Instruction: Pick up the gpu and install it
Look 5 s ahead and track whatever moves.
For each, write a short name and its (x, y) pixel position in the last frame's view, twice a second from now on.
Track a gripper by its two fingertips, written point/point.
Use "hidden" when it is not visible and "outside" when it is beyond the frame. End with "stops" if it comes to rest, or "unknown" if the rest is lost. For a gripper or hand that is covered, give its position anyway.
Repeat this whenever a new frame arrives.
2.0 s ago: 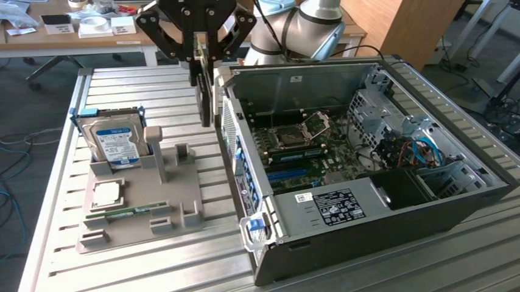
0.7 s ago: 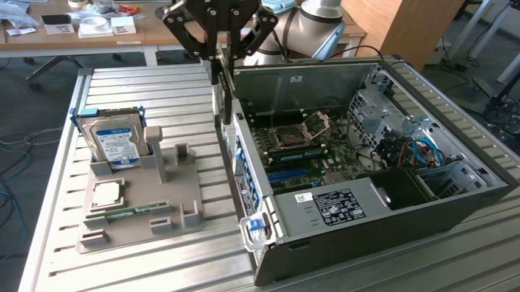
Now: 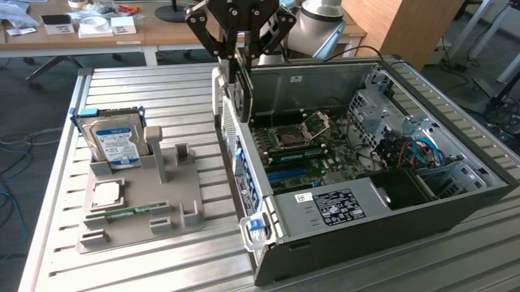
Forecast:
green graphics card with black fan: (241, 82) (243, 82) (249, 81) (264, 80) (278, 78) (291, 77) (307, 76) (319, 75) (330, 74) (340, 73) (342, 73)
gripper: (243, 80)/(231, 81) (243, 80)/(231, 81) (252, 79)/(240, 80) (266, 78)/(255, 79) (280, 77)/(269, 77) (294, 75)/(284, 76) (308, 74)/(297, 75) (321, 73)/(311, 74) (333, 72)/(324, 72) (344, 71)/(335, 71) (346, 71)/(337, 71)

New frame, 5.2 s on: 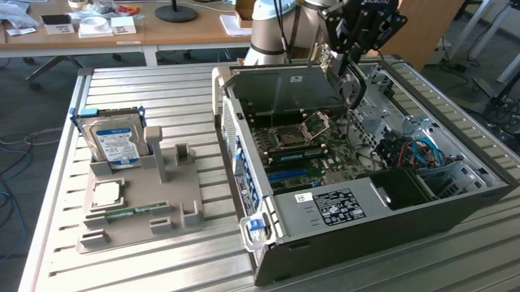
green graphics card with black fan: (343, 73) (348, 72) (355, 72) (363, 71) (371, 71) (377, 70) (383, 69) stops
gripper: (346, 71)/(337, 71) (350, 70)/(341, 71) (358, 70)/(348, 70) (365, 69)/(357, 70) (376, 68)/(367, 69) (384, 68)/(375, 68) (390, 67)/(382, 67) stops

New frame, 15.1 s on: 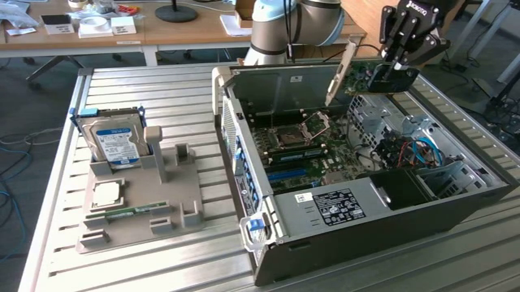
green graphics card with black fan: (375, 75) (375, 76) (375, 76) (373, 78) (370, 79) (368, 81) (365, 83) (365, 84) (362, 86) stops
gripper: (383, 72)/(389, 78) (383, 72)/(388, 78) (383, 73)/(388, 78) (382, 74)/(388, 80) (380, 75)/(386, 81) (377, 77)/(382, 83) (373, 79)/(378, 85) (373, 80)/(378, 85) (370, 81)/(376, 87) (367, 84)/(372, 90) (367, 84)/(372, 90)

